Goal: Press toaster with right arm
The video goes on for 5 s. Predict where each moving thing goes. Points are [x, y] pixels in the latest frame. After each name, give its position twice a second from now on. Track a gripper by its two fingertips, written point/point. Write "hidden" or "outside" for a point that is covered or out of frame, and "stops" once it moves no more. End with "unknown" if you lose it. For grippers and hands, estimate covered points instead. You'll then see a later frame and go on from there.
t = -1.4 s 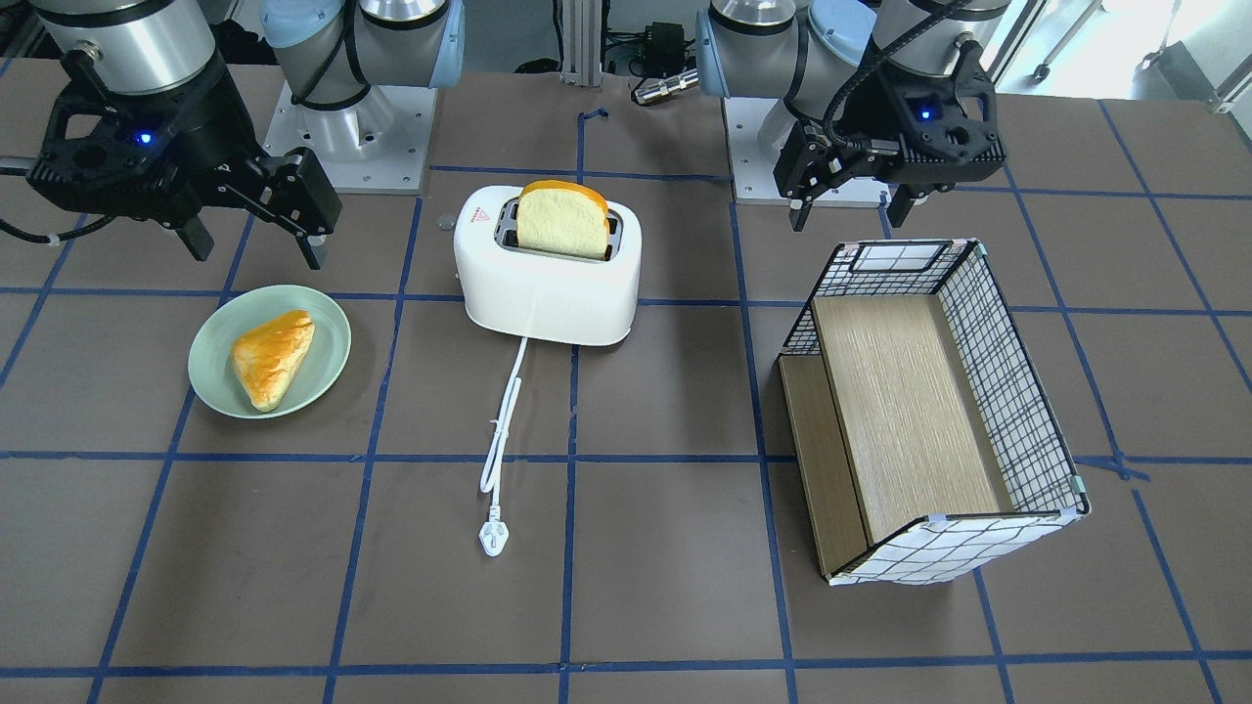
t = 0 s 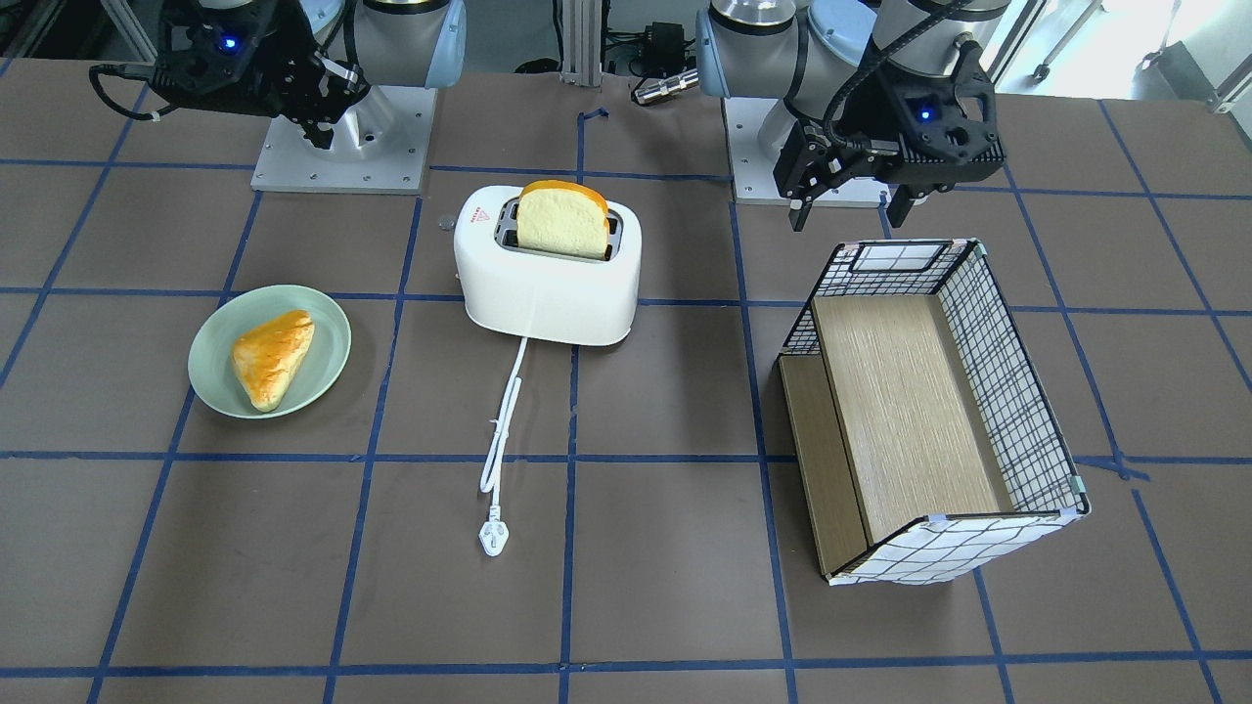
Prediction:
slice of bread: [561, 227] [561, 227] [561, 227] [561, 227] [561, 227] [561, 227] [561, 229] [561, 240] [561, 251] [561, 253] [561, 237]
robot's right gripper: [327, 142]/[327, 142] [367, 156]/[366, 156] [405, 184]/[405, 184] [421, 219]/[421, 219] [442, 220]/[442, 220] [447, 221]/[447, 221] [448, 225]/[448, 225] [448, 233]/[447, 233] [450, 247]/[450, 247] [450, 254]/[450, 254] [448, 257]/[447, 257]

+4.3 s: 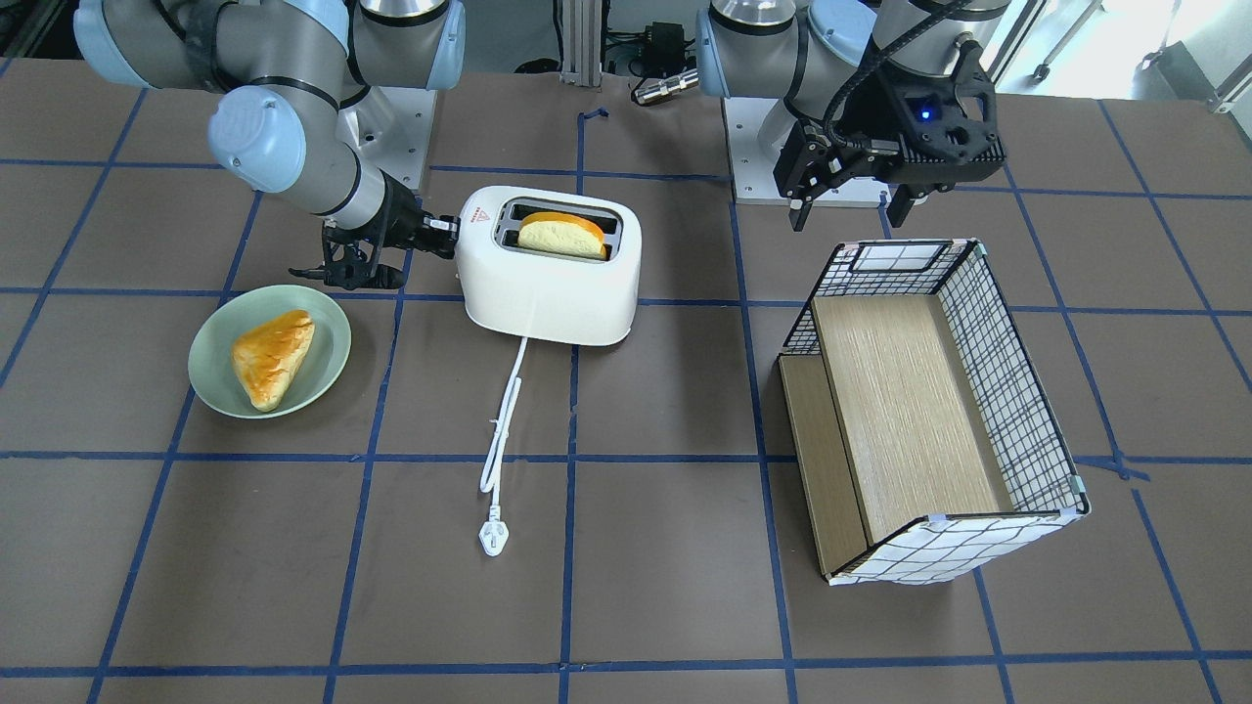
slice of bread: [561, 258] [561, 242] [561, 230] stops
robot's right gripper: [451, 253]/[451, 253] [450, 256]/[449, 256] [438, 258]/[437, 258] [405, 246]/[405, 246] [333, 235]/[328, 235] [321, 252]/[231, 246] [308, 255]/[201, 250] [312, 266]/[204, 263] [339, 279]/[231, 270] [331, 283]/[222, 279] [316, 280]/[209, 275]

